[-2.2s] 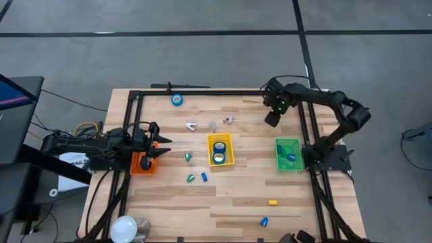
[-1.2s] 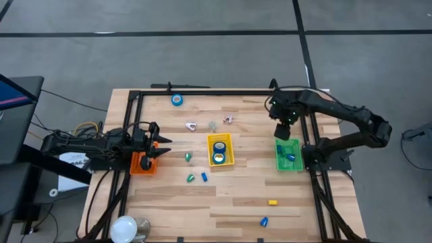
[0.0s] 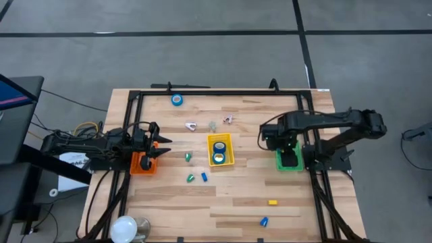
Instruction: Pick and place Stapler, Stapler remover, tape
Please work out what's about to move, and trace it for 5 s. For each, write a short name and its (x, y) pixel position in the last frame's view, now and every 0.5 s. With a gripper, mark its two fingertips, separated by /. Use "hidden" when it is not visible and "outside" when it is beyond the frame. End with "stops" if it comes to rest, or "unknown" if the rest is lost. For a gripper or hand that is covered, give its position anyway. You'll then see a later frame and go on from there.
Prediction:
robot's right gripper: (286, 158)/(284, 149) (286, 160)/(286, 150) (281, 164)/(281, 153) (271, 167)/(270, 156) (274, 181)/(269, 170) (276, 200)/(274, 187) (274, 209)/(273, 196) (274, 208)/(272, 196) (274, 207)/(273, 196) (273, 205)/(272, 201) (273, 204)/(272, 200)

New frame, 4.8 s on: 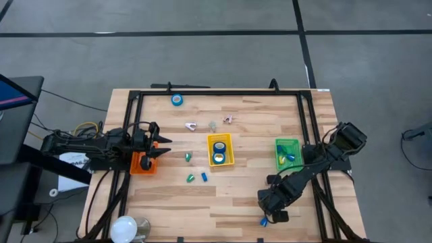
robot's right gripper: (273, 205)/(272, 201) (271, 200)/(271, 196) (273, 178)/(273, 174) (283, 157)/(284, 154) (288, 152)/(290, 150) (289, 155)/(292, 150) (283, 160)/(286, 152) (276, 184)/(273, 174) (272, 208)/(263, 197) (270, 218)/(259, 211) (272, 221)/(261, 215)

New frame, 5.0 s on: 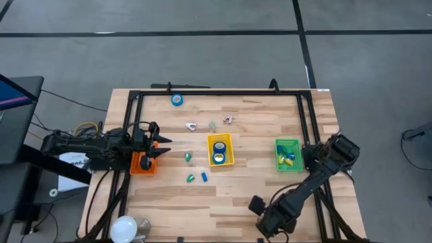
robot's right gripper: (272, 221)/(261, 215) (270, 226)/(258, 219) (268, 225)/(257, 218) (266, 224)/(260, 220) (263, 221)/(260, 218) (261, 213)/(258, 210) (257, 195)/(255, 192) (268, 174)/(266, 171) (278, 159)/(277, 156) (290, 149)/(290, 146) (292, 148)/(292, 144)

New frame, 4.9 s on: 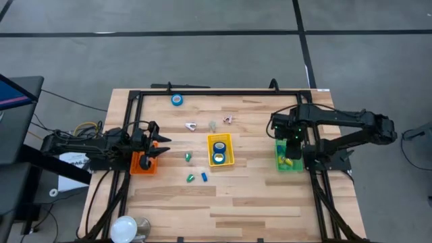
robot's right gripper: (291, 147)/(292, 144) (292, 150)/(293, 142) (286, 149)/(287, 139) (262, 142)/(262, 133) (252, 143)/(252, 134) (249, 131)/(247, 124) (237, 110)/(237, 103) (233, 112)/(236, 105) (229, 116)/(233, 106) (227, 118)/(232, 108) (228, 116)/(236, 109)

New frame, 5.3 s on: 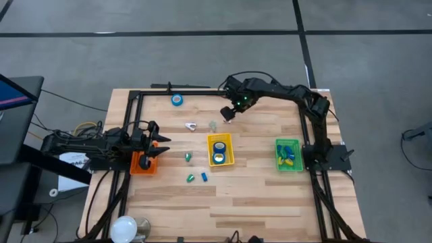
robot's right gripper: (228, 118)/(237, 112) (227, 121)/(236, 116) (227, 121)/(234, 116) (229, 118)/(230, 109) (233, 125)/(229, 116) (233, 125)/(227, 117) (233, 122)/(230, 118) stops

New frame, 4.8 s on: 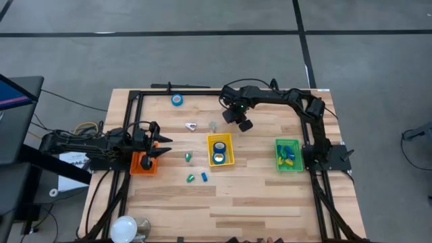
robot's right gripper: (234, 122)/(232, 119) (232, 125)/(230, 121) (232, 124)/(230, 121) (232, 125)/(230, 121) (233, 124)/(231, 120) (233, 125)/(231, 122) (232, 123)/(232, 123) (232, 120)/(232, 120) (225, 109)/(225, 109) (224, 107)/(224, 107) (223, 117)/(223, 117)

